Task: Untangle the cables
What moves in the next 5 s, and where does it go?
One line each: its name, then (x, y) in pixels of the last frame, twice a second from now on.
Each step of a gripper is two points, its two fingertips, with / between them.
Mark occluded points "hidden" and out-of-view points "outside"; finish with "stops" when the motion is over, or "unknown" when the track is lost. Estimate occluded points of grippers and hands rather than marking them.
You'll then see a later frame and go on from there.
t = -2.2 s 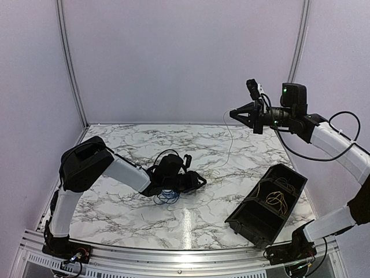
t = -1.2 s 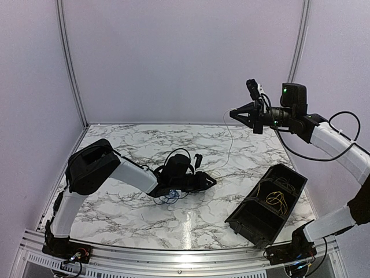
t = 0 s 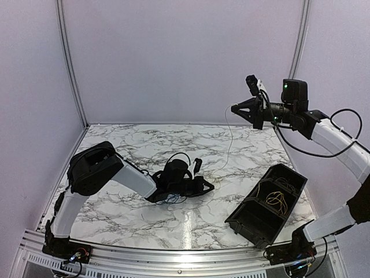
yellow cable: (223, 165) (224, 145) (238, 160) (258, 182) (266, 191) (267, 193) (266, 194) stops
robot's left gripper: (213, 188)/(213, 188) (207, 196)/(207, 196) (221, 171)/(221, 171) (249, 181)/(249, 181) (258, 189)/(258, 189) (259, 197)/(259, 197) (257, 198)/(257, 198) (254, 200)/(254, 200) (254, 198)/(254, 198) (250, 193)/(254, 195) (247, 180)/(252, 181)
robot's right gripper: (233, 109)/(233, 108) (252, 79)/(252, 79) (267, 119)/(267, 119) (278, 190)/(278, 187) (271, 181)/(275, 167) (266, 182)/(269, 170) (262, 188)/(265, 178) (260, 188)/(261, 182) (259, 191)/(260, 183) (256, 188)/(256, 188) (256, 187)/(256, 186)

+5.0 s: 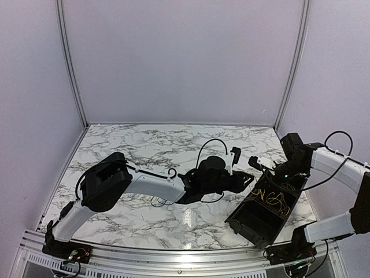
yellow cable: (264, 195) (268, 191) (274, 200) stops
yellow cable: (143, 195) (143, 195) (143, 195) (143, 195) (143, 195) (143, 195) (143, 195) (147, 183) (158, 173) (171, 170) (172, 170)
robot's left gripper: (247, 177)/(252, 178) (243, 177)/(250, 177) (237, 178)/(244, 179) (199, 159)/(207, 159) (147, 181)/(156, 182) (136, 185)/(145, 187) (146, 182)/(147, 183) (150, 162)/(150, 162) (163, 158)/(163, 158) (173, 157)/(173, 157) (173, 156)/(173, 156)
robot's right gripper: (256, 187)/(256, 186) (270, 185)/(270, 185) (278, 195)/(281, 187) (268, 172)/(271, 163) (227, 164)/(228, 156) (218, 182)/(218, 173) (218, 182)/(219, 173) (217, 178)/(218, 169) (186, 167)/(186, 157) (181, 179)/(183, 168) (180, 184)/(183, 177)

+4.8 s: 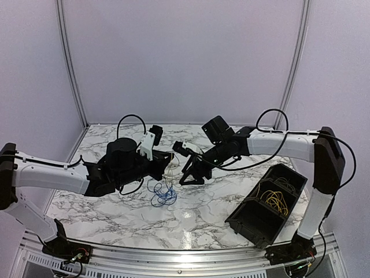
yellow cable: (171, 170) (173, 170) (186, 166) (188, 168) (191, 170) (192, 171) (192, 171) (194, 171) (196, 172) (204, 167) (200, 151)
robot's left gripper: (173, 156)/(173, 156) (171, 158)/(171, 158) (161, 170)/(168, 173) (182, 170)/(191, 173) (188, 170)/(188, 170) (182, 170)/(187, 173) (180, 171)/(187, 175) (189, 170)/(189, 170) (190, 171)/(190, 171) (203, 170)/(203, 170) (203, 177)/(204, 178)
robot's right gripper: (181, 183)/(183, 173) (188, 168)/(188, 168) (201, 153)/(201, 153) (201, 156)/(201, 156) (201, 158)/(201, 158) (201, 159)/(201, 159) (200, 161)/(200, 161) (198, 168)/(199, 164) (199, 165)/(199, 165) (201, 146)/(201, 146) (205, 128)/(205, 128)

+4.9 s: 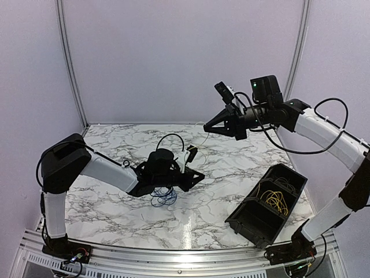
yellow cable: (200, 151) (199, 156) (198, 158) (196, 154) (200, 152) (214, 147) (241, 151) (262, 169) (270, 187) (270, 189) (269, 191)
robot's left gripper: (203, 176)/(204, 177) (197, 179)/(201, 181) (177, 180)/(185, 185) (180, 171)/(189, 177) (192, 165)/(195, 168) (196, 181)/(196, 181) (204, 170)/(204, 170) (253, 170)/(253, 170) (265, 190)/(265, 190) stops
robot's right gripper: (205, 129)/(205, 129) (205, 128)/(205, 128) (205, 128)/(205, 127) (205, 128)/(205, 128) (205, 128)/(205, 128) (227, 89)/(227, 89) (254, 84)/(254, 84) (273, 158)/(273, 158) (277, 191)/(282, 176) (271, 190)/(275, 176) (269, 186)/(270, 181)

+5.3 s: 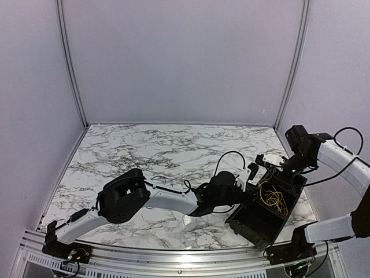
yellow cable: (269, 192) (274, 192) (275, 200) stops
blue cable: hidden hidden hidden (162, 197) (162, 197) (162, 197) (163, 196) (165, 170) (167, 138) (187, 132) (191, 154)
robot's left gripper: (263, 192)/(265, 193) (256, 193)/(261, 197) (240, 189)/(247, 194) (180, 170)/(190, 171) (152, 187)/(161, 187) (150, 194)/(159, 195) (152, 195)/(160, 195) (154, 193)/(163, 193) (157, 192)/(166, 192) (157, 191)/(164, 191) (145, 181)/(158, 186)
robot's right gripper: (270, 183)/(270, 183) (282, 177)/(282, 177) (281, 189)/(283, 179) (255, 170)/(258, 160) (191, 180)/(193, 171) (172, 189)/(173, 183) (170, 185)/(170, 185) (167, 110)/(167, 110) (188, 49)/(188, 49) (229, 44)/(229, 44) (222, 112)/(222, 112)

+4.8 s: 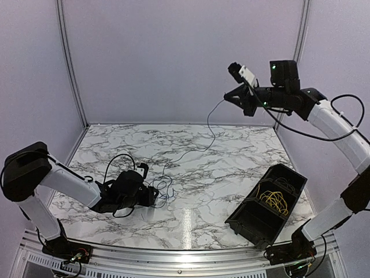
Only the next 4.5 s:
blue cable: (191, 151) (191, 159) (191, 156) (188, 152) (180, 128) (211, 162) (240, 197) (248, 210) (253, 215) (259, 220)
robot's left gripper: (148, 191)/(158, 192) (151, 173)/(165, 182) (155, 168)/(168, 175) (158, 155)/(158, 155) (150, 111)/(150, 111) (191, 145)/(191, 145) (229, 171)/(229, 171) (248, 180)/(248, 180) (251, 197)/(251, 197) (266, 211)/(266, 211)
robot's right gripper: (225, 98)/(225, 98) (220, 108)/(220, 108) (219, 97)/(219, 97) (219, 105)/(219, 105) (218, 117)/(218, 117) (241, 141)/(241, 141) (262, 210)/(261, 206) (275, 203)/(274, 189) (265, 144)/(271, 130) (256, 136)/(265, 129)

